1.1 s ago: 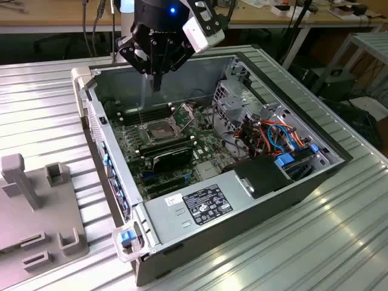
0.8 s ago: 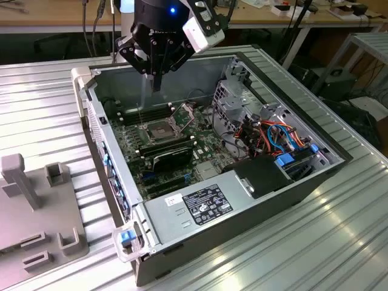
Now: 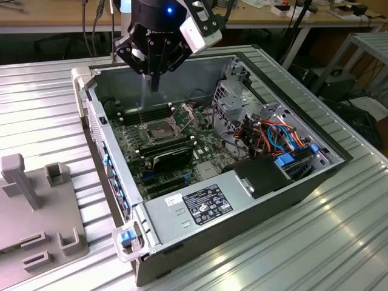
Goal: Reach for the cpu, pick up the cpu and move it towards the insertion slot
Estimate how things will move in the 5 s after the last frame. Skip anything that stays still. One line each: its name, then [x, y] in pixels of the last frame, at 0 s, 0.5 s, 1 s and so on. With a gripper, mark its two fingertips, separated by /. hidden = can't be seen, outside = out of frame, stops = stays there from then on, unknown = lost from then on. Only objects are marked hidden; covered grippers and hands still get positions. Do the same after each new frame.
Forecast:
gripper: [153, 88]/[152, 89] [151, 89]/[151, 89] [149, 89]/[149, 89] [147, 90]/[147, 90] [146, 90]/[146, 90] [144, 90]/[143, 90] [142, 91]/[142, 91] [140, 91]/[140, 91] [138, 92]/[138, 92] [135, 92]/[135, 92] [133, 93]/[133, 93]

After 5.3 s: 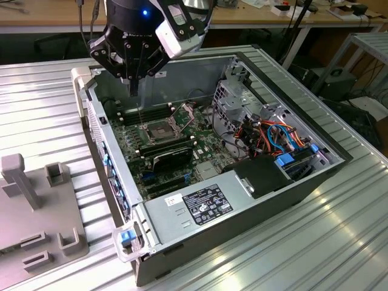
gripper: [132, 93]/[132, 93] [130, 94]/[130, 94] [129, 94]/[128, 94] [127, 94]/[127, 94] [124, 95]/[123, 95] [120, 96]/[120, 96] [118, 96]/[118, 97] [117, 97]/[116, 97] [115, 97]/[114, 97] [112, 98]/[112, 98] [110, 99]/[110, 99]

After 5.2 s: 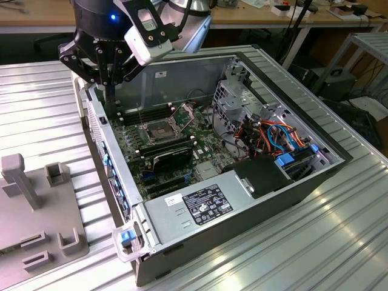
gripper: [109, 99]/[109, 99] [106, 100]/[106, 100] [104, 100]/[104, 100] [102, 101]/[102, 101] [100, 102]/[99, 102] [97, 102]/[97, 102] [93, 103]/[93, 103] [90, 104]/[90, 104] [86, 105]/[86, 105] [83, 106]/[83, 106] [80, 107]/[80, 107]

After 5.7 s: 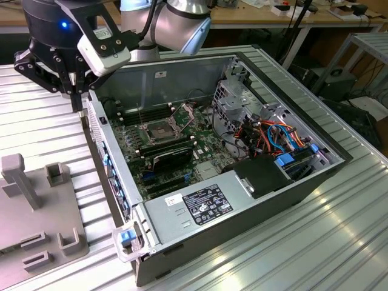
gripper: [77, 108]/[77, 108] [75, 108]/[74, 108] [71, 109]/[71, 109] [69, 110]/[68, 110] [65, 111]/[65, 111] [62, 112]/[62, 112] [59, 112]/[59, 112] [56, 113]/[55, 113] [53, 114]/[52, 114] [50, 115]/[49, 115] [46, 116]/[46, 116]

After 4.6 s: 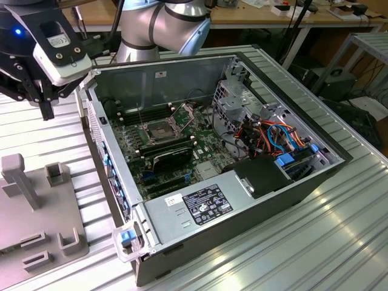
gripper: [49, 115]/[48, 115] [45, 116]/[45, 116] [42, 117]/[42, 117] [39, 118]/[39, 118] [36, 119]/[35, 119] [32, 120]/[31, 120] [28, 121]/[27, 121] [24, 122]/[24, 122] [20, 123]/[20, 123] stops

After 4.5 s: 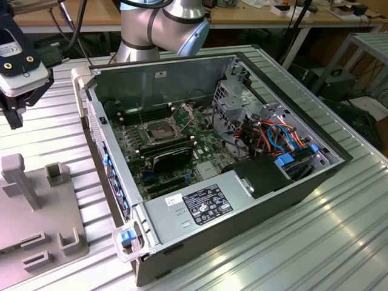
gripper: [18, 124]/[18, 124] [18, 124]/[18, 124] [14, 124]/[13, 124] [7, 126]/[6, 126] outside outside outside outside outside outside outside

